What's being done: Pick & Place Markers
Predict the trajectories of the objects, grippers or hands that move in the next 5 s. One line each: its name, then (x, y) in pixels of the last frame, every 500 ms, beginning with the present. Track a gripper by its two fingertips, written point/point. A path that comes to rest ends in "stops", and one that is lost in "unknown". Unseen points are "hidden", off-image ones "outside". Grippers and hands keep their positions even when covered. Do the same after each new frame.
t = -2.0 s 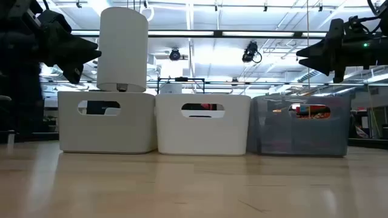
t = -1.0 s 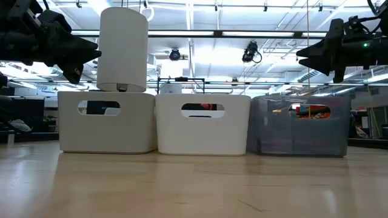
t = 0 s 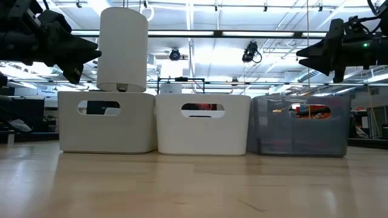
robot's right gripper: (295, 54)/(298, 62) (295, 54)/(298, 62) (295, 54)/(298, 62) (295, 54)/(298, 62) (295, 54)/(298, 62) (295, 54)/(298, 62) (293, 45)/(296, 50) (280, 29)/(285, 34) (272, 16)/(276, 23) (276, 7)/(278, 19) (296, 21)/(296, 30)

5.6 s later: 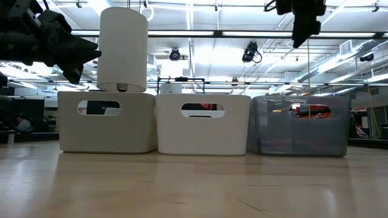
robot's right gripper: (293, 42)/(295, 49) (293, 53)/(295, 57) (294, 65)/(299, 68) (292, 85)/(296, 87) (299, 98)/(304, 99) (303, 107)/(309, 107) (307, 122)/(311, 122) (309, 134)/(312, 132) (308, 135)/(310, 133) (305, 140)/(306, 138) (305, 142)/(306, 141)

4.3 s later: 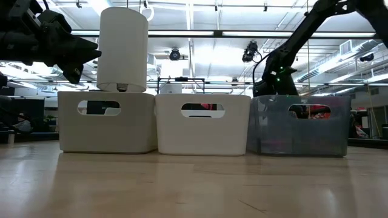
pink marker: (279, 145) (279, 145) (279, 145) (279, 145) (292, 131) (307, 113) (305, 102) (290, 97) (264, 93) (234, 81) (210, 65)
robot's right gripper: (305, 138)/(306, 136) (305, 142)/(306, 140) (305, 142)/(305, 141) (306, 141)/(306, 141) (305, 129)/(306, 129) (310, 108)/(311, 108) (314, 97)/(315, 97) (289, 97)/(290, 97) (263, 94)/(264, 95) (230, 81)/(231, 82) (207, 61)/(207, 62)

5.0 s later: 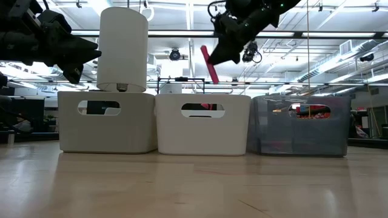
pink marker: (210, 65) (189, 36) (194, 1) (200, 1) (206, 0) (206, 0) (205, 0) (204, 0) hidden hidden hidden
robot's left gripper: (101, 54)/(98, 48) (101, 54)/(98, 48) (101, 54)/(98, 48) (101, 54)/(98, 48) (101, 54)/(98, 48) (101, 54)/(98, 47) (101, 42)/(97, 34) (100, 7)/outside outside outside outside
robot's right gripper: (207, 61)/(207, 62) (187, 30)/(188, 33) outside outside outside outside outside outside outside outside outside

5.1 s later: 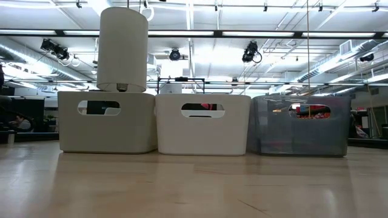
pink marker: hidden hidden hidden hidden hidden (190, 1) (163, 14) (124, 17) (116, 30) (117, 52) (109, 75)
robot's left gripper: outside outside outside outside outside outside (159, 23)/(163, 18) (116, 21)/(122, 17) (109, 33)/(116, 31) (109, 51)/(116, 50) (102, 78)/(109, 78)

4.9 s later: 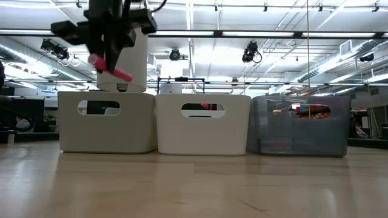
pink marker: (110, 68) (103, 105) (101, 119) hidden hidden hidden hidden hidden hidden hidden hidden
robot's left gripper: (100, 73)/(108, 72) (96, 110)/(104, 109) (94, 124)/(103, 123) (87, 125)/(110, 122) (91, 125)/(117, 120) (119, 98)/(137, 88) (156, 48)/(161, 31) outside outside outside outside
robot's right gripper: outside outside outside outside outside outside outside outside outside outside (229, 14)/(230, 30)

